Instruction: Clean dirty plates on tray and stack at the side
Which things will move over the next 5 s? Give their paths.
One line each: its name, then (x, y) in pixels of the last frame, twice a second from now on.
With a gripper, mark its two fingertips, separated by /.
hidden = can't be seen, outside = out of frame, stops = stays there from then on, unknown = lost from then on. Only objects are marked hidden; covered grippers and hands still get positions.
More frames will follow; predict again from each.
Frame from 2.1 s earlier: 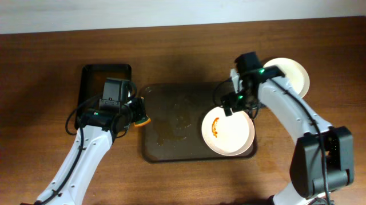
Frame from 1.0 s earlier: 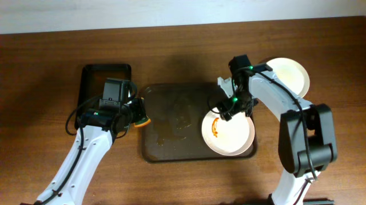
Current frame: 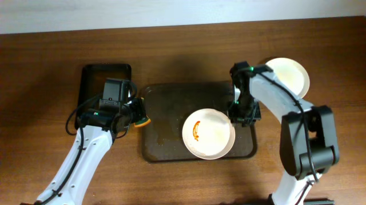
white plate with orange sauce stain: (209, 134) (209, 134) (197, 117) (183, 125) (183, 125) (183, 125) (183, 125) (179, 123) (181, 126) (183, 124) (187, 117)
green and orange sponge: (140, 113) (141, 111) (158, 107) (177, 116) (177, 123) (166, 108) (181, 128) (165, 118) (172, 126) (176, 130) hidden
robot's left gripper: (135, 109)/(135, 109) (135, 107)/(135, 107) (143, 105)/(143, 105) (176, 111)/(176, 111) (175, 121)/(175, 121) (164, 104)/(164, 104) (180, 125)/(180, 125) (153, 112)/(153, 112) (178, 118)/(178, 118) (168, 125)/(168, 125) (138, 103)/(138, 103)
robot's right gripper: (233, 126)/(242, 126) (232, 137)/(238, 138) (219, 118)/(219, 118) (206, 122)/(206, 122) (206, 122)/(206, 122) (206, 123)/(206, 123) (206, 123)/(206, 123) (203, 124)/(203, 124) (204, 124)/(204, 124) (204, 124)/(205, 124) (209, 119)/(209, 119)

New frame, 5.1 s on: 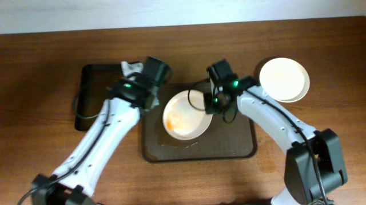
white plate with orange sauce stain: (188, 115) (190, 111) (191, 111) (195, 101) (198, 86) (237, 79) (291, 72) (284, 79) stops
green and orange sponge: hidden (119, 103) (117, 105) (117, 105) (117, 105) (117, 105) (118, 102) (114, 99) (103, 102) stops
robot's left gripper: (133, 97)/(133, 97) (108, 95)/(108, 95) (109, 99)/(109, 99) (109, 99)/(109, 99) (109, 99)/(109, 99) (109, 99)/(109, 99) (110, 99)/(110, 99) (108, 93)/(108, 93) (89, 97)/(114, 86) (75, 93)/(105, 80) (75, 92)/(105, 80)
robot's right gripper: (212, 106)/(212, 106) (209, 92)/(231, 87) (208, 111)/(216, 110) (219, 92)/(220, 92) (213, 81)/(213, 81) (260, 86)/(261, 86) (305, 79)/(313, 87) (227, 91)/(247, 96) (205, 100)/(228, 99) (238, 130)/(270, 121) (228, 116)/(259, 107)

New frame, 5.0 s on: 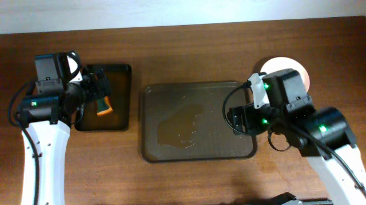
robot's left gripper: (75, 92)/(105, 80) (75, 93)/(105, 81) (75, 93)/(105, 81) (75, 93)/(105, 81) (75, 93)/(105, 81) (74, 96)/(104, 84) (79, 113)/(108, 101) (83, 130)/(115, 126) (87, 129)/(119, 128) (86, 134)/(118, 133) (86, 134)/(118, 133)
robot's right gripper: (228, 116)/(259, 107) (247, 134)/(275, 128) (248, 129)/(277, 121) (245, 128)/(273, 120) (254, 125)/(284, 120) stops

